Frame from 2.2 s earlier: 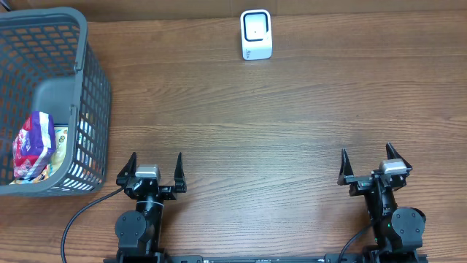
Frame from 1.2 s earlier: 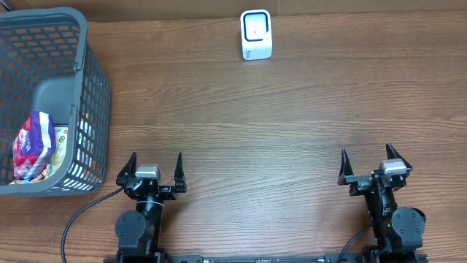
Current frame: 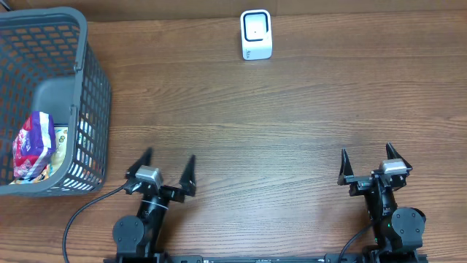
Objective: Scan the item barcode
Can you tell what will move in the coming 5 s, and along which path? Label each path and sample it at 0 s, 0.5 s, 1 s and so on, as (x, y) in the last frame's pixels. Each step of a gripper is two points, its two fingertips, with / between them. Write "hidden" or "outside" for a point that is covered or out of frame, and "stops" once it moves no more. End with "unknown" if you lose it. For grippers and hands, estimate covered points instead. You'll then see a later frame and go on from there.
robot's left gripper: (152, 149)/(189, 155) (167, 146)/(202, 176) (160, 114)/(200, 134) (105, 102)/(153, 97) outside/(0, 90) outside/(24, 105) (13, 148)/(44, 119) (30, 153)/(54, 134) (43, 147)/(43, 147) (18, 114)/(18, 114) outside

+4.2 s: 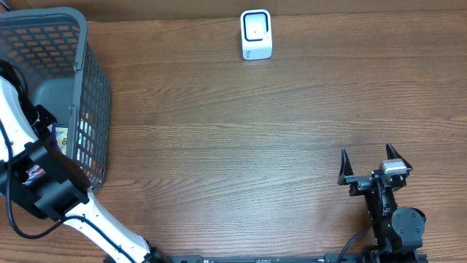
pink and purple Carefree pack: (38, 149) (39, 147) (39, 145) (40, 147) (40, 150) (45, 125) (54, 58) (169, 60) (258, 118) (277, 150) (280, 156)
robot's left gripper: (43, 148)/(43, 148) outside outside/(26, 93) (27, 148)/(58, 121) (38, 158)/(63, 139) (48, 150)/(48, 149) (21, 73)/(22, 72) (195, 59)/(196, 59) (260, 126)/(260, 127) (240, 115)/(273, 123) (128, 49)/(173, 39)

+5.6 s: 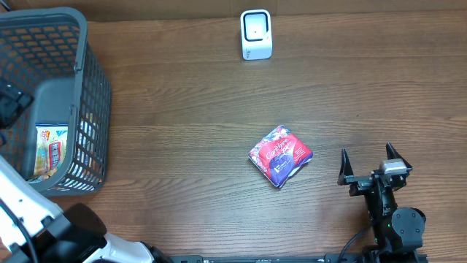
yellow snack bag: (53, 154) (53, 154) (53, 154) (53, 155) (53, 156) (53, 155) (53, 140) (50, 142) stops
robot's left gripper: outside/(26, 103) (26, 169)/(49, 135) (50, 171)/(70, 143) (52, 164)/(70, 145) (48, 176)/(66, 161) (59, 169)/(59, 169) (37, 122)/(37, 122) (9, 123)/(32, 101) (35, 159)/(65, 135) (46, 168)/(73, 150) (59, 160)/(59, 160)

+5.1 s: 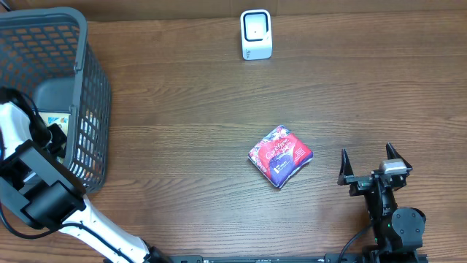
yellow snack bag: (50, 144) (9, 77) (126, 44) (217, 94) (249, 134) stops
robot's left gripper: (60, 158)/(60, 158) (19, 91)/(19, 90) (135, 53)/(136, 53) (217, 118)/(217, 118) (212, 141)/(247, 144) (174, 78)/(216, 73) outside/(19, 86) (4, 142)/(26, 106) (34, 144)/(58, 120) (55, 156)/(85, 138) (66, 154)/(91, 142)

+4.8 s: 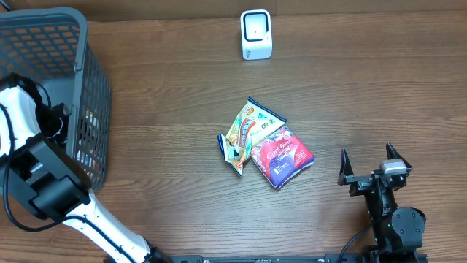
white tube with gold cap: (83, 145) (81, 145) (63, 132) (33, 82) (151, 41) (278, 73) (304, 93) (307, 105) (309, 117) stops
robot's left gripper: (65, 157)/(94, 143) (74, 153)/(90, 146) (74, 147)/(75, 146) (16, 71)/(17, 70) (156, 20)/(156, 19) (297, 76)/(298, 76) (294, 96)/(294, 96) (305, 108)/(309, 107) (303, 113)/(314, 111) (251, 59)/(285, 59) (60, 94)/(95, 61)

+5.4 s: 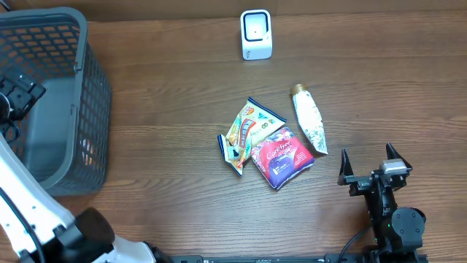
small orange packet: (85, 152) (85, 152) (85, 153) (83, 148) (64, 115) (101, 70) (179, 91) (215, 146) stops
robot's left gripper: (5, 134)/(35, 95) (46, 153)/(73, 124) (70, 165)/(94, 142) (88, 155)/(91, 152) (64, 116)/(64, 116) (58, 52)/(58, 52) (205, 95)/(205, 95) (210, 145)/(216, 145) (202, 140)/(217, 139) (119, 94)/(162, 72) (58, 114)/(99, 78)
robot's right gripper: (344, 149)/(385, 144) (344, 149)/(385, 144) (344, 149)/(385, 144) (344, 149)/(385, 144) (344, 149)/(385, 144) (344, 149)/(385, 144) (344, 149)/(385, 144) (344, 149)/(385, 144) (344, 149)/(385, 144) (344, 149)/(385, 144) (320, 180)/(360, 148)

